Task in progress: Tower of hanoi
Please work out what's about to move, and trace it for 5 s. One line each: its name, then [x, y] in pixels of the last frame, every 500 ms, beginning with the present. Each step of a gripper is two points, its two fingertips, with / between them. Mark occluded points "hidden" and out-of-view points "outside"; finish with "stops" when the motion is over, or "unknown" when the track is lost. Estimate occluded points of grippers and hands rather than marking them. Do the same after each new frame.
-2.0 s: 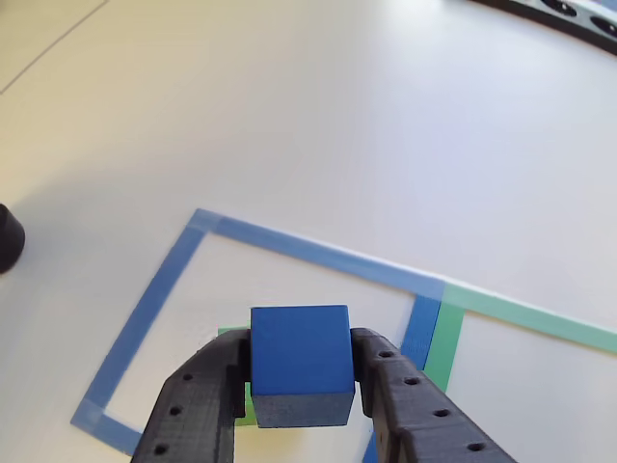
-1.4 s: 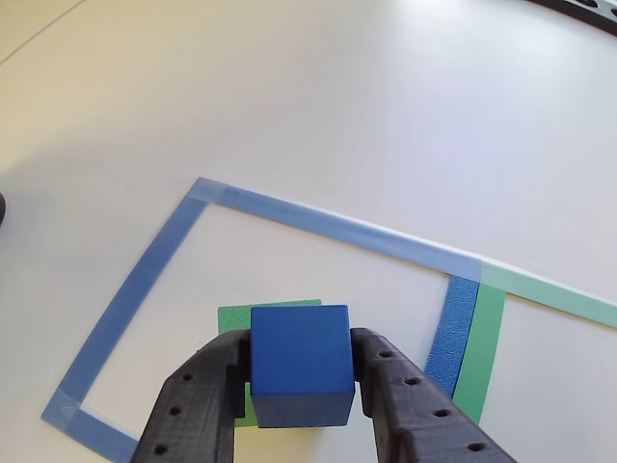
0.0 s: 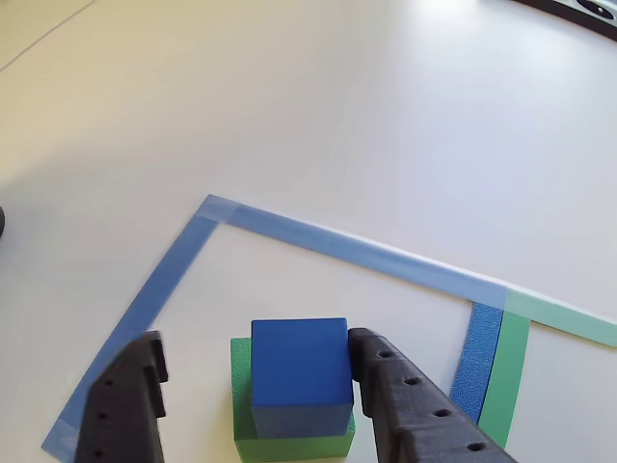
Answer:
small blue cube: [302, 377] [300, 461] [240, 417] [120, 210] [0, 309] hidden hidden hidden hidden hidden hidden
orange block: hidden hidden hidden [492, 218] [269, 189] [176, 308] [138, 406] [138, 394] [155, 360] [188, 360] [209, 375]
black robot gripper: [153, 334]/[355, 331] [73, 344]/[354, 331] [255, 332]/[353, 332] [299, 335]/[353, 331] [212, 339]/[353, 331] [11, 372]/[353, 331] [0, 416]/[353, 331] stops

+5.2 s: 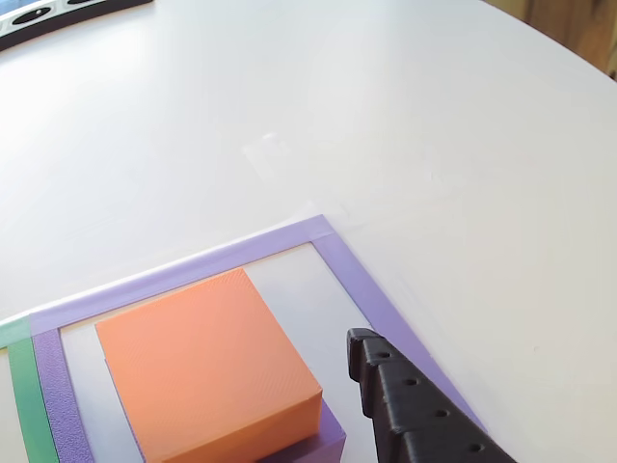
small blue cube: hidden hidden hidden hidden hidden hidden hidden [58, 326] [40, 311] [0, 343] hidden
orange block: [210, 378] [227, 364] [245, 361] [253, 361] [260, 354] [265, 346] stops
black robot gripper: [0, 420]/[353, 331] [0, 400]/[353, 331] [42, 360]/[353, 331] [125, 338]/[354, 331] [153, 334]/[357, 331] [163, 333]/[361, 331] stops

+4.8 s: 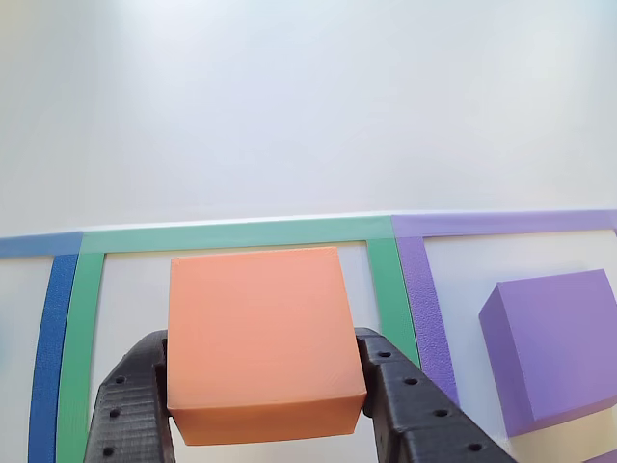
small blue cube: hidden hidden hidden hidden hidden [17, 387] [60, 273] [159, 151] [177, 182] [173, 264] [173, 332]
orange block: [265, 346] [265, 346] [265, 346] [263, 352] [279, 444] [282, 404] [275, 268] [362, 177] [414, 229] [458, 328] [502, 412]
black robot gripper: [163, 333]/[361, 331] [163, 333]/[361, 331] [163, 333]/[361, 331] [108, 339]/[356, 331] [123, 337]/[353, 331] [240, 332]/[353, 331] [289, 334]/[353, 331] [277, 333]/[353, 331] [128, 341]/[353, 331] [57, 358]/[353, 331] [0, 370]/[353, 331]

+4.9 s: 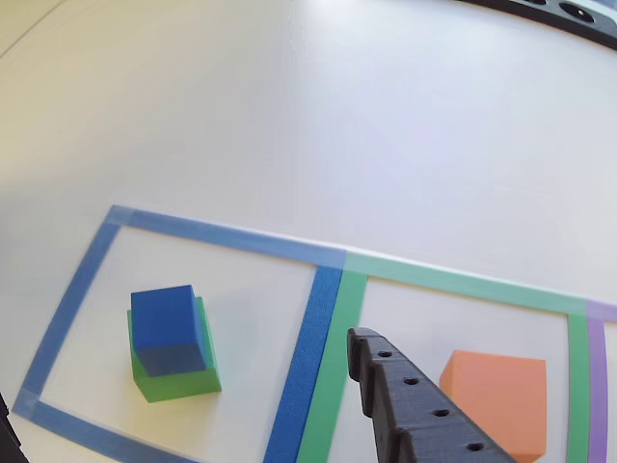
small blue cube: [170, 330] [187, 341] [205, 350] [229, 349] [256, 352] [271, 368] [283, 370] [304, 366] stops
orange block: [493, 407] [542, 432] [588, 454] [615, 458] [615, 454] [615, 458] [615, 458] [615, 458] [615, 458] hidden [414, 367]
black robot gripper: [0, 370]/[353, 331] [0, 370]/[353, 331] [0, 370]/[353, 331] [0, 369]/[353, 331] [13, 362]/[353, 331] [80, 343]/[353, 331] [145, 334]/[353, 331] [213, 331]/[358, 331] [231, 331]/[359, 331] [243, 332]/[360, 331] [243, 332]/[360, 331]

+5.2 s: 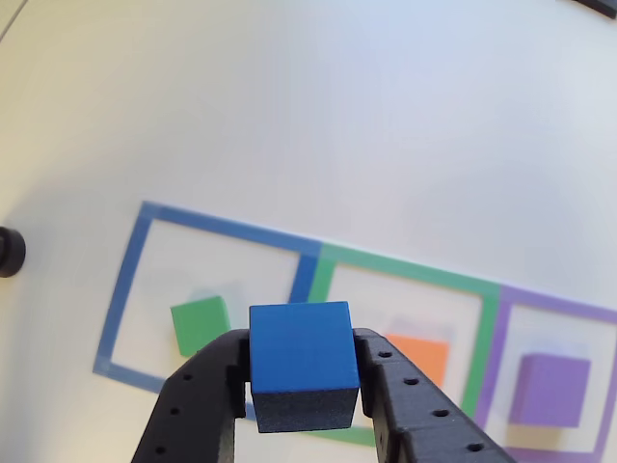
small blue cube: [304, 366] [304, 366] [304, 366] [304, 366] [304, 366] [304, 366] [304, 366] [303, 366] [303, 384] [303, 427] [316, 291]
orange block: [414, 367] [248, 288] [141, 329] [65, 423] [24, 461] hidden [0, 461] [0, 460] [3, 459] [10, 461] [80, 337]
black robot gripper: [243, 332]/[360, 331] [243, 332]/[360, 331] [243, 332]/[360, 331] [243, 332]/[360, 331] [243, 332]/[360, 331] [243, 332]/[360, 331] [243, 332]/[360, 331] [242, 332]/[358, 331] [215, 333]/[356, 331] [148, 335]/[353, 331] [120, 338]/[353, 331]

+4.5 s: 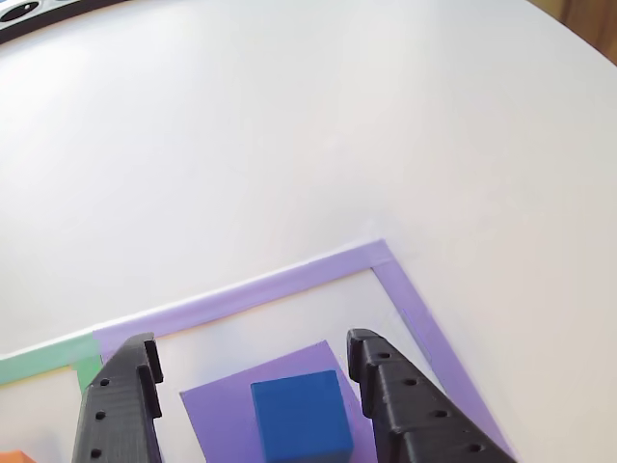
small blue cube: [303, 427] [316, 291] [330, 155] [404, 133] [493, 141] [564, 147] hidden hidden hidden hidden hidden
orange block: [10, 461] [80, 337] [150, 212] [234, 163] [321, 132] [405, 134] [471, 263] [537, 393] [574, 427] [615, 453] [615, 444]
black robot gripper: [148, 335]/[353, 331] [120, 338]/[353, 331] [91, 342]/[353, 331] [112, 339]/[353, 331] [145, 335]/[353, 331] [157, 335]/[353, 331] [83, 349]/[353, 331] [9, 363]/[353, 331] [0, 367]/[353, 331] stops

